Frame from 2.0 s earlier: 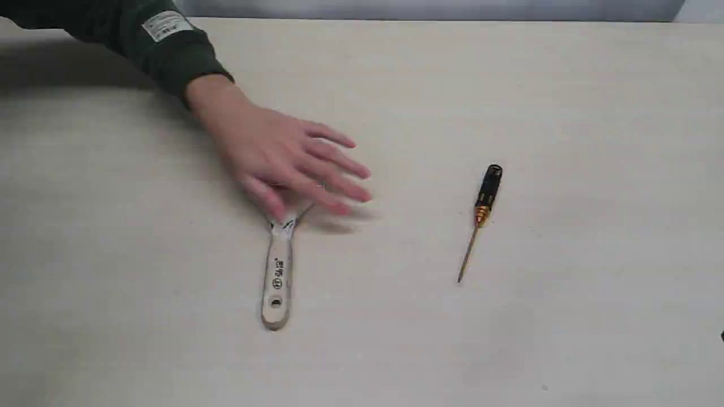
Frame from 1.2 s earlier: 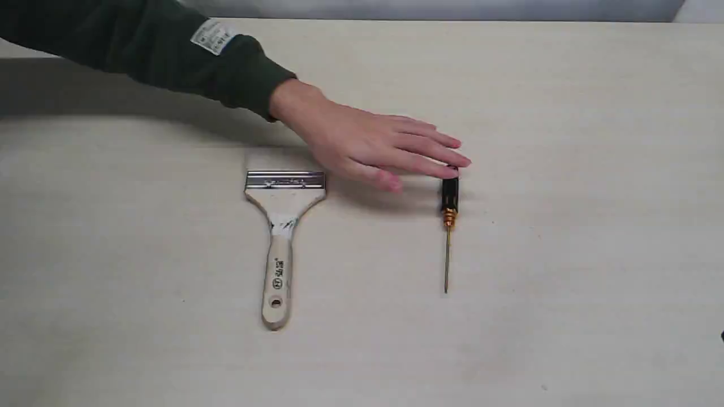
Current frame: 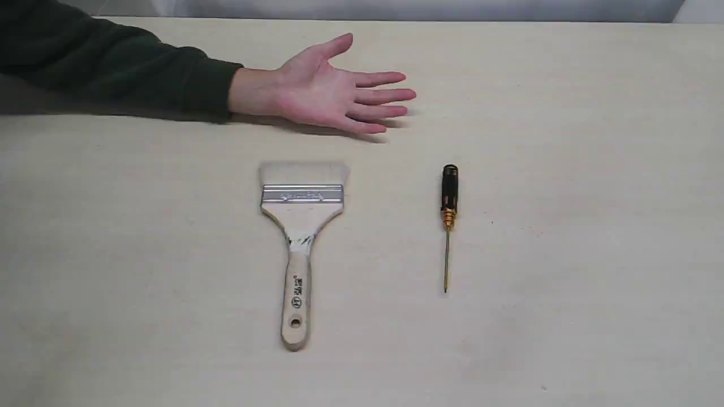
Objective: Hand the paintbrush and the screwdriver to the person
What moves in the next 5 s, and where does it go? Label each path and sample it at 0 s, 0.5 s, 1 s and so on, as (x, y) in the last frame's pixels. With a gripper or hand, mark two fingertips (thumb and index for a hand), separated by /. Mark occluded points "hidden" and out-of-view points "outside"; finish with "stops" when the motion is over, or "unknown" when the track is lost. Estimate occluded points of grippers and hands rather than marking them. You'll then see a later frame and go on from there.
black and gold screwdriver: (449, 222) (449, 222) (449, 222) (449, 222) (449, 222) (449, 222) (449, 222) (449, 222) (449, 222) (457, 221) (456, 203)
robot's right gripper: outside outside outside outside outside outside (551, 55)/(556, 54) (461, 153)/(479, 149) (424, 176)/(470, 171) (427, 201)/(467, 197) (439, 195)/(455, 191)

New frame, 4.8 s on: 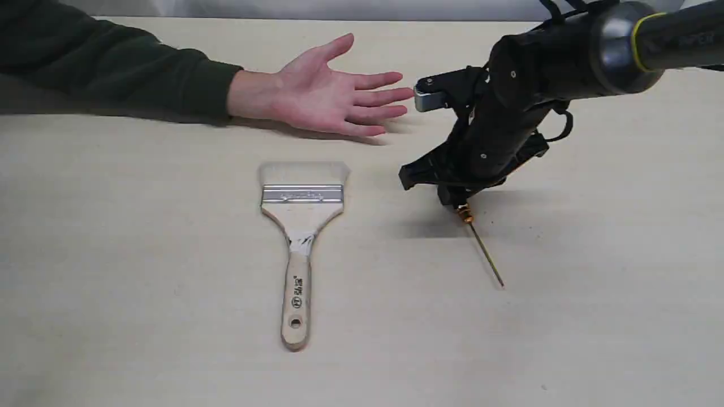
black and gold screwdriver: (468, 220) (438, 176) (404, 150) (371, 123) (246, 113) (60, 114) hidden hidden hidden hidden hidden
person's hand: (352, 35)/(402, 76) (352, 35)/(402, 76) (349, 39)/(401, 74) (346, 43)/(401, 72) (227, 64)/(273, 84) (31, 97)/(59, 105) (7, 243)/(0, 283) (8, 160)/(45, 198) (219, 65)/(274, 106) (358, 42)/(407, 83) (356, 46)/(407, 83)
robot's right gripper: (443, 200)/(458, 196) (409, 143)/(425, 139) (361, 28)/(377, 24) (351, 71)/(383, 61) (350, 24)/(394, 11) (353, 107)/(399, 94) (290, 236)/(335, 215) (286, 264)/(337, 250) (267, 257)/(323, 247) (281, 261)/(324, 249) (291, 273)/(331, 255)

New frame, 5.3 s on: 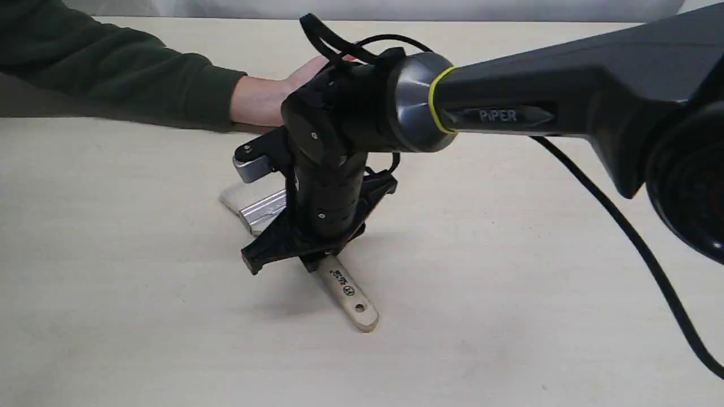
wide paintbrush with wooden handle: (300, 242) (280, 169) (311, 78) (333, 47) (328, 54) (325, 53) (332, 46) (341, 38) (218, 141) hidden hidden
person's hand: (355, 49)/(407, 83) (354, 49)/(408, 83) (353, 49)/(408, 83) (352, 49)/(407, 80) (357, 50)/(404, 75) (365, 54)/(401, 68) (349, 52)/(373, 62) (327, 49)/(339, 57) (179, 136)/(232, 122) outside (28, 265)/(1, 296)
robot's right gripper: (313, 269)/(334, 256) (290, 240)/(311, 225) (328, 88)/(352, 77) (337, 69)/(357, 61) (327, 59)/(373, 42) (372, 44)/(412, 29) (391, 55)/(433, 40) (429, 85)/(463, 75) (516, 182)/(528, 179) (574, 234)/(585, 231) (621, 246)/(631, 240)

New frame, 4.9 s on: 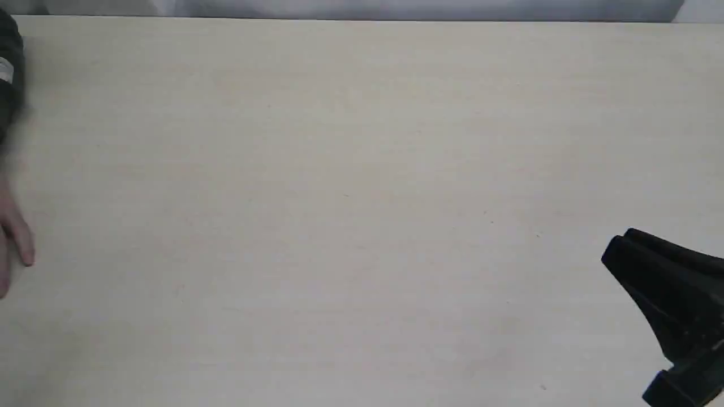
person's hand: (29, 263)/(1, 296) (22, 271)/(0, 296) (20, 272)/(0, 296) (20, 272)/(0, 296) (20, 272)/(0, 296) (20, 272)/(0, 296) (20, 272)/(0, 296) (20, 272)/(0, 296) (20, 272)/(0, 296) (20, 272)/(0, 296) (12, 268)/(0, 287)
robot's right gripper: (607, 251)/(618, 246) (666, 241)/(678, 232) (659, 250)/(670, 242) (659, 250)/(670, 242) (694, 231)/(710, 223) outside outside stops

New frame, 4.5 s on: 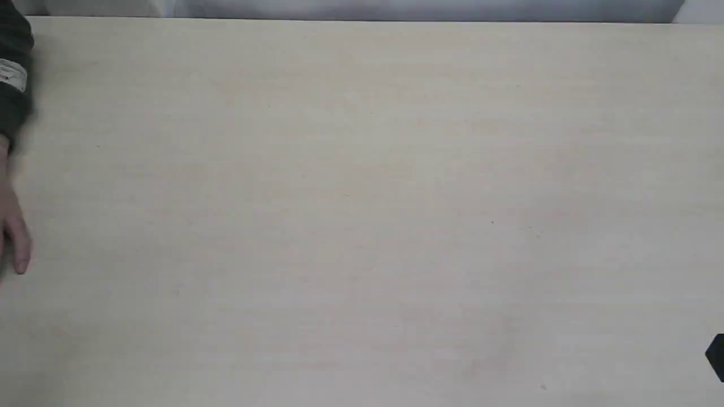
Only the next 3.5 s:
black and gold screwdriver: hidden hidden (0, 240) (3, 235) (7, 230) stops
person's hand: (20, 272)/(0, 296) (12, 268)/(0, 287) (3, 264)/(0, 279) (2, 266)/(0, 279) (3, 270)/(0, 281) stops

